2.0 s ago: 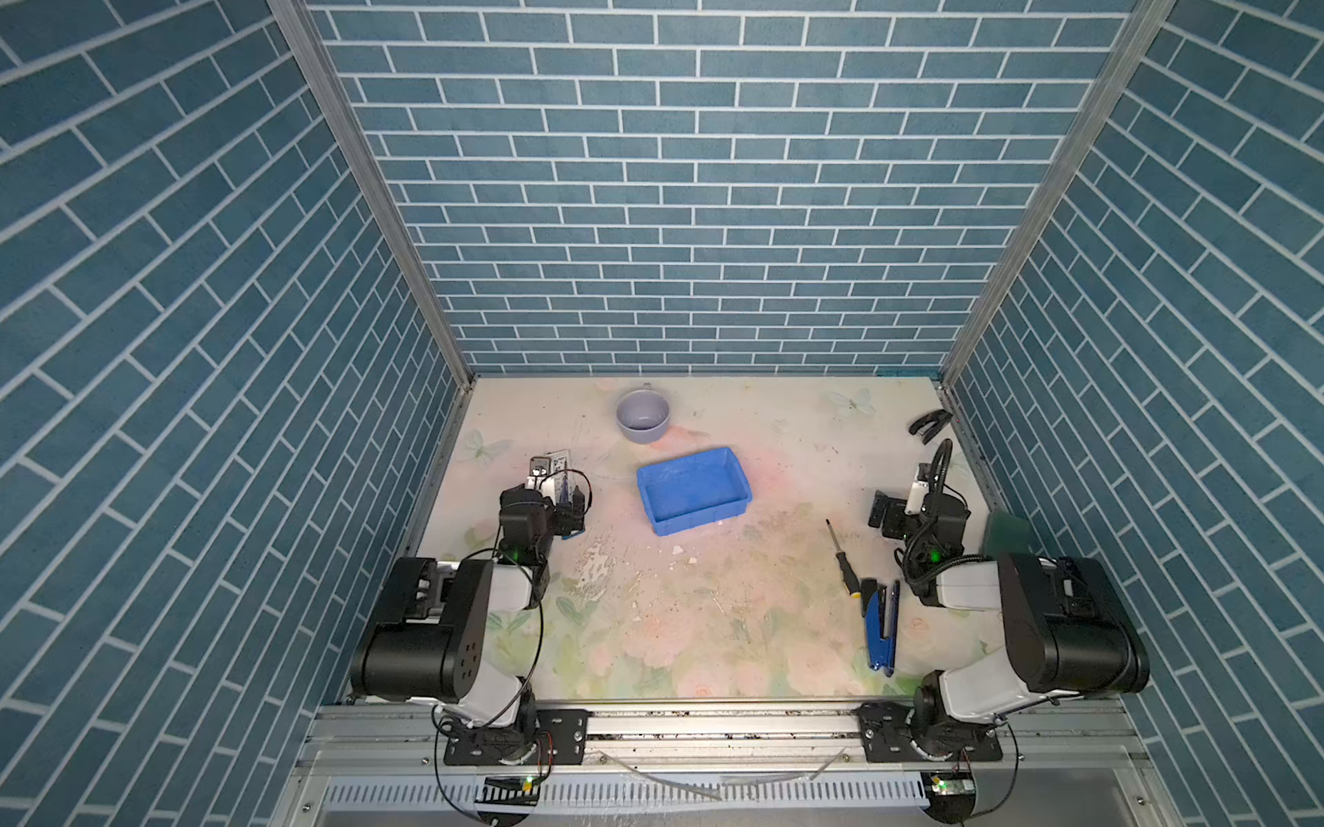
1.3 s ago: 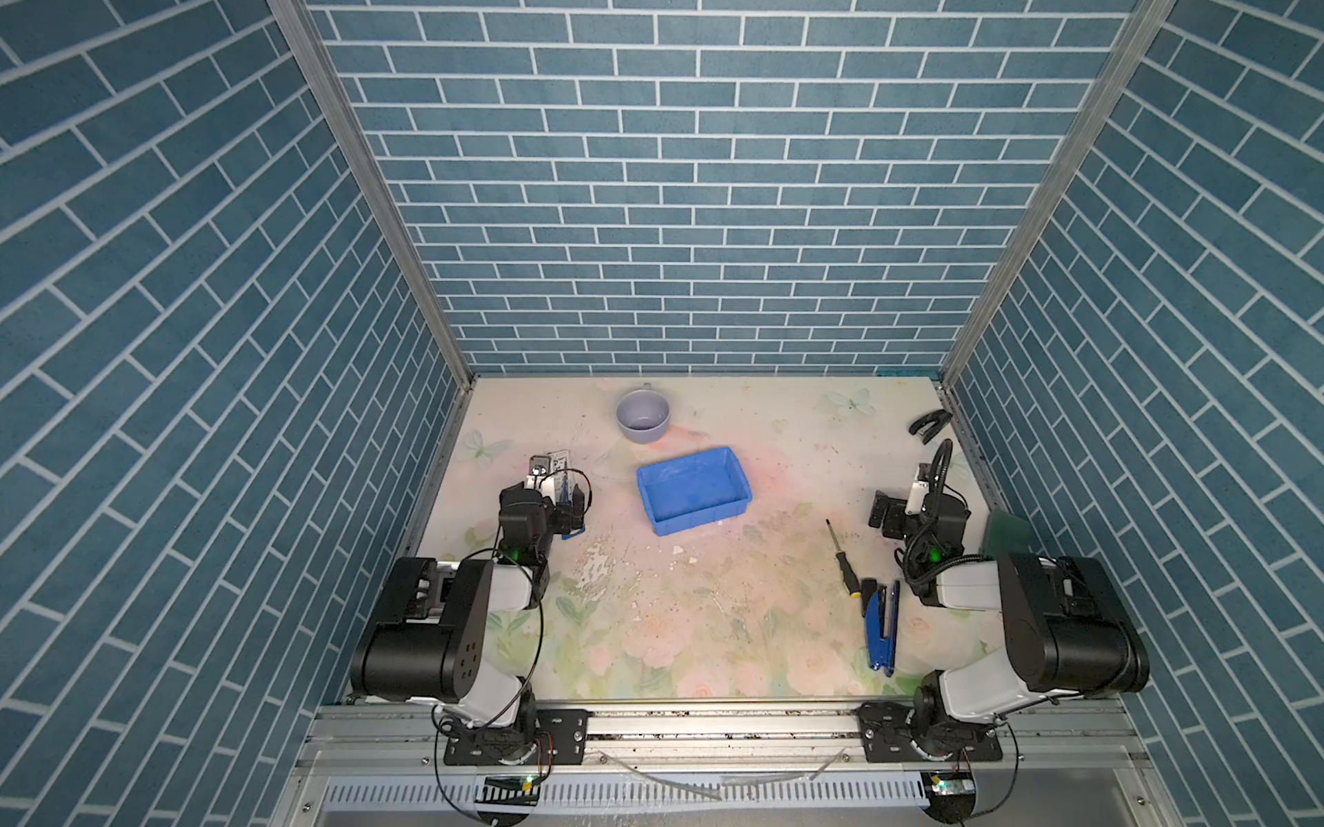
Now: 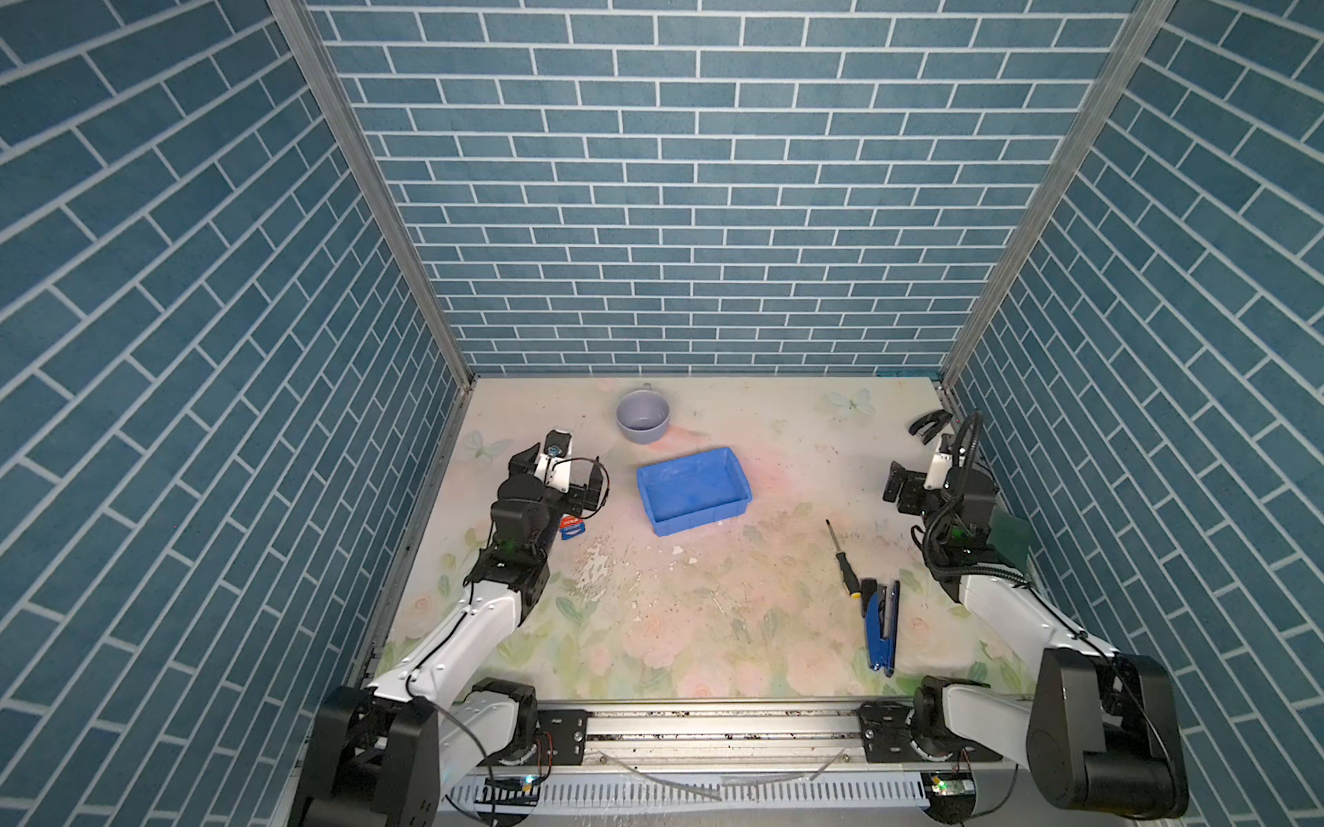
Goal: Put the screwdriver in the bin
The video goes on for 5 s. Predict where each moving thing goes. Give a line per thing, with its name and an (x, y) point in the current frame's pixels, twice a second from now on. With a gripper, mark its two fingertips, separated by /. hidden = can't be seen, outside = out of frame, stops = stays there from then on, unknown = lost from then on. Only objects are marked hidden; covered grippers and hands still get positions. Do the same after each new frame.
black and yellow screwdriver: (842, 558) (842, 558) (842, 558) (845, 557) (847, 556) (844, 511) (813, 453) (788, 436) (781, 436) (767, 436) (715, 434)
left gripper: (519, 455)/(598, 467) (670, 449)/(699, 502) (726, 502)/(747, 550) (724, 502)/(745, 550) (723, 502)/(743, 550) (739, 480)/(755, 523) (774, 449)/(799, 480) (780, 445)/(798, 461) (775, 449)/(787, 459) (759, 448)/(772, 457) (700, 448)/(713, 456)
right gripper: (894, 465)/(956, 473) (838, 490)/(869, 488) (828, 535)/(861, 533) (833, 542)/(859, 539) (838, 548)/(857, 545) (836, 513)/(852, 513) (809, 457)/(815, 447) (786, 445)/(788, 432) (780, 448)/(782, 434) (780, 473)/(776, 440) (778, 519)/(758, 478)

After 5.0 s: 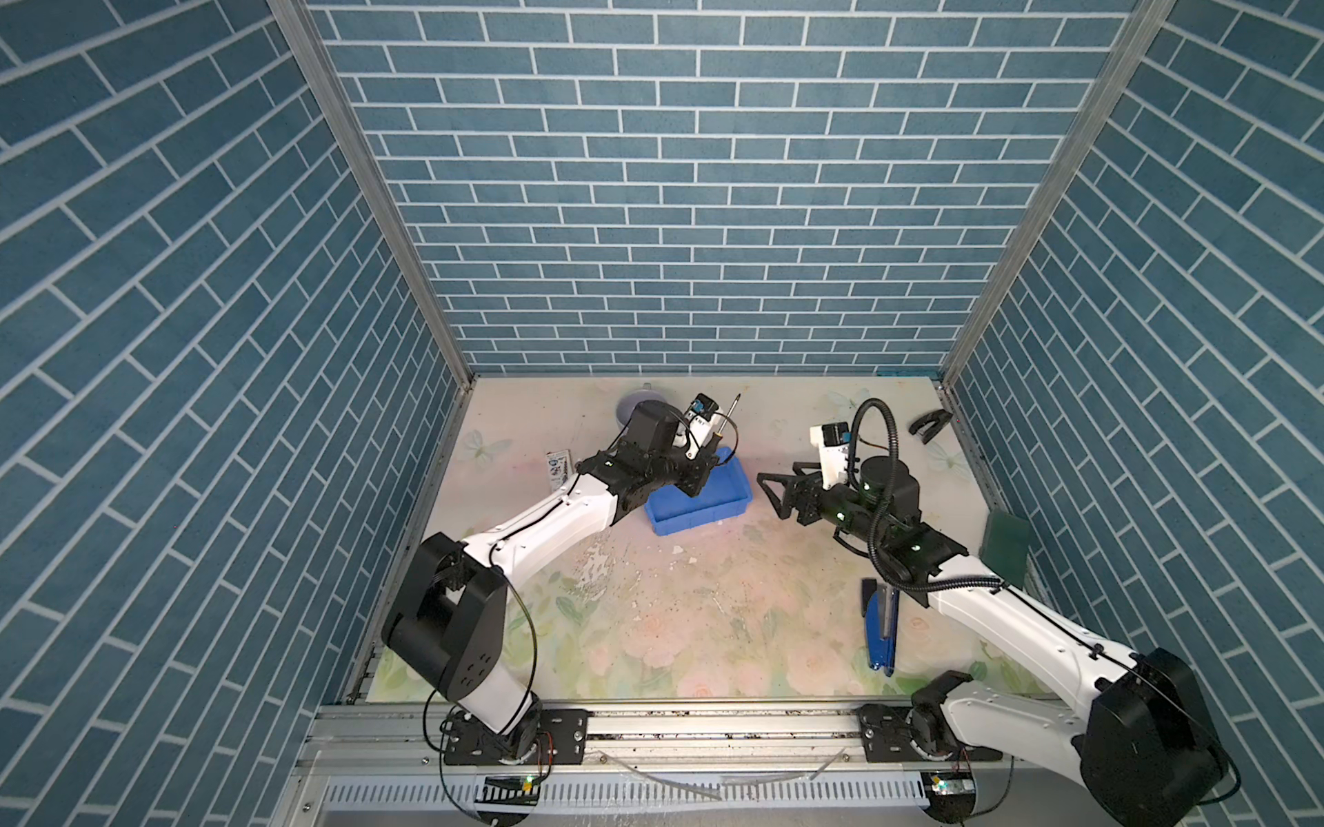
black and yellow screwdriver: (716, 432) (702, 459) (701, 486) stops
left gripper: (701, 447)/(714, 455) (686, 466)/(696, 476) (685, 490)/(693, 499) (685, 494)/(693, 502) (677, 494)/(688, 506) (672, 474)/(694, 491) (650, 444)/(690, 471) (556, 467)/(619, 480) (511, 478)/(584, 485) (503, 471)/(577, 474) (499, 493)/(571, 493)
right gripper: (780, 517)/(759, 476) (759, 542)/(736, 505) (757, 544)/(734, 507) (759, 546)/(736, 507) (759, 546)/(737, 507) (772, 535)/(753, 495) (809, 515)/(802, 473) (863, 488)/(901, 481) (884, 487)/(942, 493) stops

